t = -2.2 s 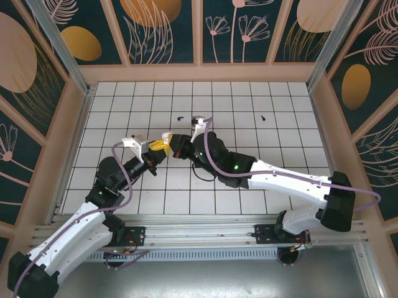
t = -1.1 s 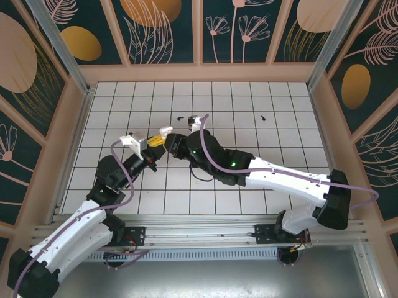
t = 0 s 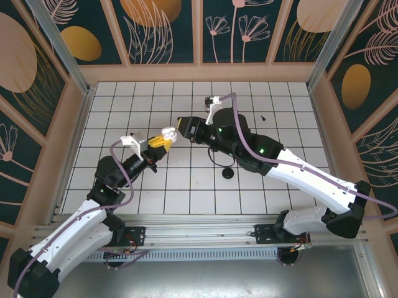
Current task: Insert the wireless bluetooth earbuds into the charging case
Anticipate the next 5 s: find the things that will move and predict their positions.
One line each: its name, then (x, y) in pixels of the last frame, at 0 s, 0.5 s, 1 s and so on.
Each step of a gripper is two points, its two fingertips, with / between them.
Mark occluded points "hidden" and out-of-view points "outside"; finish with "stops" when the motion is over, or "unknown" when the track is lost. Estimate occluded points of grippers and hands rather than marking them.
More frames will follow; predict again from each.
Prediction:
white charging case: (169, 134) (172, 138) (173, 140) (174, 139) (170, 134) (168, 132) (169, 133) (170, 135) (173, 140) (176, 144) (179, 147)
robot's left gripper: (167, 139)/(167, 139) (171, 143)/(171, 143) (171, 144)/(172, 144) (172, 143)/(172, 144) (169, 139)/(169, 139) (166, 137)/(167, 137) (167, 138)/(167, 139) (168, 139)/(168, 140) (169, 142)/(169, 142) (172, 146)/(173, 147) (177, 150)/(178, 151)
robot's right gripper: (180, 122)/(186, 124) (174, 134)/(177, 134) (175, 136)/(178, 136) (176, 136)/(181, 136) (179, 133)/(186, 134) (175, 134)/(181, 136) (172, 133)/(178, 134) (172, 134)/(176, 135) (174, 136)/(176, 137) (176, 141)/(178, 140) (181, 145)/(183, 144)

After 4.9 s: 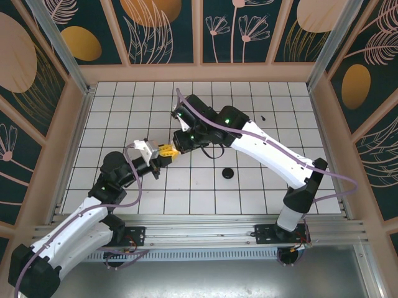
white charging case: (177, 147) (182, 148) (186, 151) hidden (186, 150) (177, 150) (168, 150) stops
white earbud: hidden hidden hidden hidden (188, 153) (180, 152) (171, 151) stops
robot's left gripper: (175, 149)/(176, 150) (180, 153)/(180, 153) (184, 155)/(184, 156) (184, 156)/(184, 156) (183, 155)/(184, 155) (169, 148)/(170, 149) (163, 153)/(163, 153) stops
robot's right gripper: (178, 144)/(181, 143) (184, 148)/(185, 146) (185, 152)/(187, 149) (179, 151)/(182, 146) (177, 142)/(182, 136) (209, 115)/(219, 112) (213, 133)/(219, 132) (218, 135)/(220, 135) (217, 139)/(217, 139) (214, 144)/(214, 144) (212, 136)/(218, 139)

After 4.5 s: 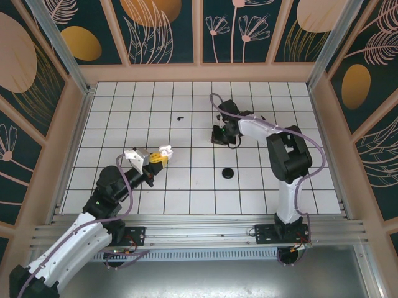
white charging case: (165, 151) (166, 151) (167, 151) (168, 150) (167, 150) (167, 150) (173, 147) (187, 140) (199, 135) (204, 133) (201, 132)
white earbud: (169, 152) (170, 152) (170, 151) (171, 151) (171, 150) (170, 150) (176, 147) (190, 141) (202, 137) (207, 134) (204, 134)
robot's left gripper: (163, 156)/(164, 156) (165, 155)/(166, 155) (166, 154)/(166, 154) (165, 154)/(166, 154) (164, 154)/(165, 154) (164, 154)/(165, 154) (167, 152)/(168, 152) (182, 144)/(183, 145) (201, 139)/(202, 139) (201, 137)/(201, 137) (198, 137)/(198, 137)
robot's right gripper: (214, 142)/(215, 142) (212, 137)/(219, 139) (209, 135)/(216, 137) (208, 136)/(214, 139) (210, 137)/(214, 138) (212, 137)/(215, 137) (208, 123)/(212, 123) (219, 120)/(222, 121) (230, 119)/(232, 120) (213, 127)/(216, 127) (210, 125)/(213, 125)

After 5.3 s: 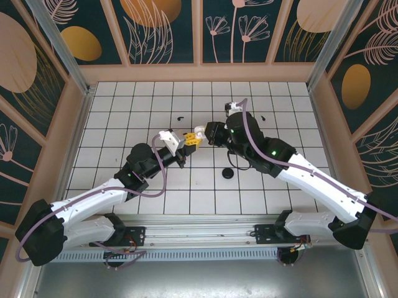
white charging case: (200, 132) (200, 132) (198, 132) (198, 132) (197, 135) (198, 140) (203, 147) (205, 148) (198, 147) (192, 145) hidden
white earbud: (203, 134) hidden hidden hidden hidden (202, 141) (205, 148) hidden hidden hidden hidden
robot's left gripper: (198, 137)/(198, 138) (197, 137)/(197, 137) (197, 137)/(197, 137) (196, 136)/(196, 136) (196, 137)/(197, 137) (194, 143)/(195, 144) (199, 148)/(199, 148) (201, 148)/(201, 149) (190, 139)/(191, 139) (183, 136)/(184, 136) (185, 157)/(185, 157)
robot's right gripper: (208, 126)/(210, 127) (206, 128)/(209, 128) (203, 130)/(207, 130) (200, 129)/(207, 129) (204, 121)/(213, 121) (215, 118)/(221, 120) (202, 130)/(204, 132) (196, 137)/(199, 138) (207, 135)/(211, 136) (228, 136)/(234, 139) (224, 156)/(232, 160)

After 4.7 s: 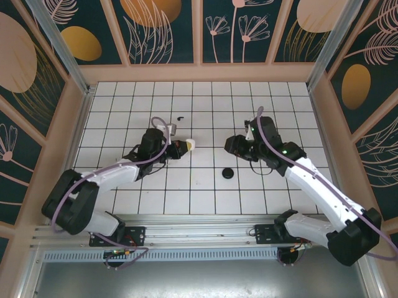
white charging case: (190, 145) hidden hidden hidden (177, 155) stops
round black charging case: (228, 173) (228, 173) (227, 173) (225, 172) (222, 172) (219, 165) (217, 157) (215, 149) (210, 146) (206, 143) (201, 138)
robot's left gripper: (187, 145)/(187, 145) (184, 160)/(184, 160) (173, 157)/(181, 156) (167, 148)/(178, 148) (168, 146)/(178, 146) (169, 147)/(180, 147) (176, 147)/(185, 148) (190, 134)/(197, 138) (199, 142)/(203, 145) (203, 146)/(204, 147) (197, 137)/(197, 137)
robot's right gripper: (226, 145)/(233, 148) (224, 163)/(233, 167) (227, 173)/(238, 176) (227, 174)/(239, 176) (220, 171)/(231, 172) (219, 174)/(228, 173) (218, 169)/(227, 168) (213, 153)/(221, 149) (204, 152)/(211, 147) (204, 153)/(211, 147) (221, 127)/(234, 124)

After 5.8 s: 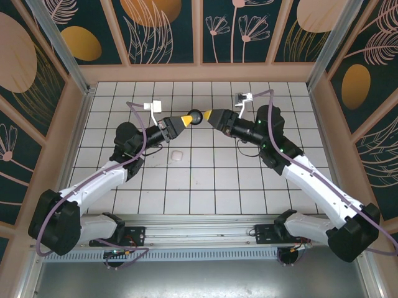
round black charging case: (195, 117) (194, 117) (194, 117) (202, 116) (204, 132) (197, 150) (196, 149) stops
robot's left gripper: (190, 117)/(190, 118) (190, 117)/(190, 117) (189, 117)/(189, 117) (182, 118)/(185, 120) (179, 128)/(185, 141) (188, 145)/(190, 158) (192, 151)/(193, 160) (195, 151)/(196, 158) (197, 152)/(197, 156) (196, 155)/(196, 158) (191, 153)/(191, 156)
robot's right gripper: (205, 115)/(210, 118) (197, 118)/(201, 120) (196, 117)/(197, 117) (203, 117)/(205, 117) (206, 135)/(208, 133) (199, 149)/(201, 147) (198, 150)/(200, 147) (199, 152)/(200, 149) (200, 153)/(201, 150) (204, 146)/(209, 138) (210, 135)/(217, 128)

